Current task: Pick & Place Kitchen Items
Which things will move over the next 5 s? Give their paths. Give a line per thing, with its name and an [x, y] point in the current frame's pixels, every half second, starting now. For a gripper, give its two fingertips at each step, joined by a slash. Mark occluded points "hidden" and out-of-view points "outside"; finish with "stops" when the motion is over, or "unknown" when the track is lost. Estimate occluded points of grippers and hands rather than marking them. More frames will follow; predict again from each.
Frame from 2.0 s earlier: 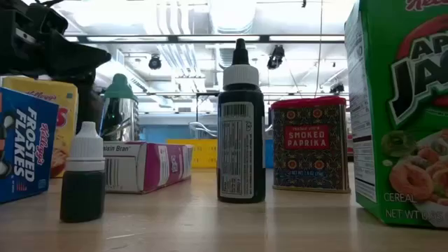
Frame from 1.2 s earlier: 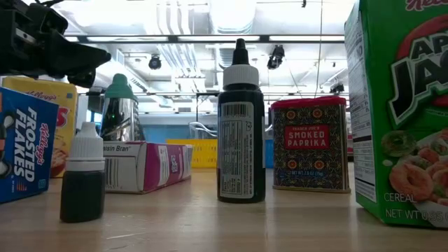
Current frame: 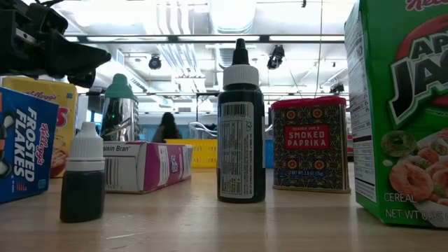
robot's left gripper: [111, 69]/[108, 66] [111, 69]/[108, 66] [112, 67]/[108, 64] [106, 14]/[102, 9] [113, 53]/[109, 49] [118, 73]/[117, 71] stops

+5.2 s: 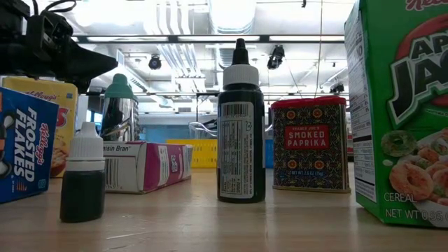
robot's right gripper: outside outside outside outside outside outside outside outside [390, 91]/[394, 94] [315, 53]/[321, 60] [265, 59]/[273, 64]

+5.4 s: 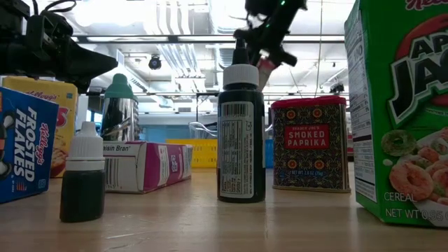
small red-capped bottle: [260, 79] [262, 96] [265, 113] [266, 123] [266, 124] [267, 130] [267, 133] stops
robot's right gripper: [246, 79]/[256, 83] [253, 106]/[263, 108] [256, 117]/[267, 119] [255, 122]/[267, 124] [257, 124]/[268, 126] [258, 131]/[270, 133] [259, 137]/[273, 139] [258, 137]/[273, 138] [253, 123]/[266, 125] [254, 102]/[266, 104] [250, 74]/[259, 77]

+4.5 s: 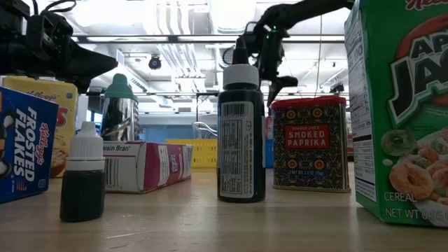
robot's right gripper: [254, 102]/[266, 104] [250, 74]/[259, 77] [251, 43]/[257, 47] outside outside outside outside outside/[398, 20] outside/[397, 55] outside/[400, 89] [430, 75]/[392, 108]

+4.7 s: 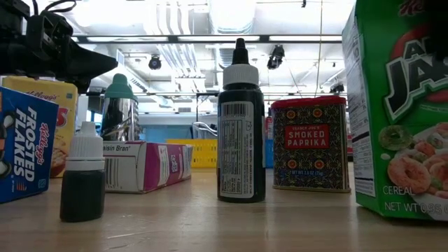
green Apple Jacks cereal box: [402, 106] [400, 105] [400, 105] [400, 105] [400, 105] [396, 78] [383, 48] [329, 19] [277, 32] [256, 55] [247, 72]
robot's right gripper: [441, 62]/[396, 101] [428, 76]/[393, 108] [429, 109]/[393, 134] [424, 111]/[396, 130] [424, 111]/[398, 129] [443, 97]/[414, 120] [381, 11]/[367, 52] outside/[312, 14] [263, 25]/[267, 44] [244, 61]/[251, 71] [235, 72]/[243, 80]

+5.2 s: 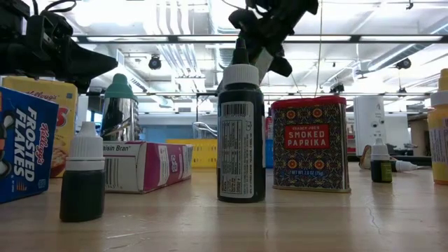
green Apple Jacks cereal box: [244, 77] [245, 86] [246, 97] [246, 106] [241, 112] [240, 117] [241, 122] [241, 126] [242, 130] [242, 135] hidden
robot's right gripper: [235, 75]/[243, 82] [239, 81]/[247, 86] [241, 97]/[249, 101] [242, 107]/[250, 110] [234, 112]/[242, 114] [231, 116]/[240, 118] [234, 125]/[244, 127] [237, 128]/[247, 128] [241, 139]/[251, 139] [239, 140]/[252, 140] [240, 131]/[251, 131]

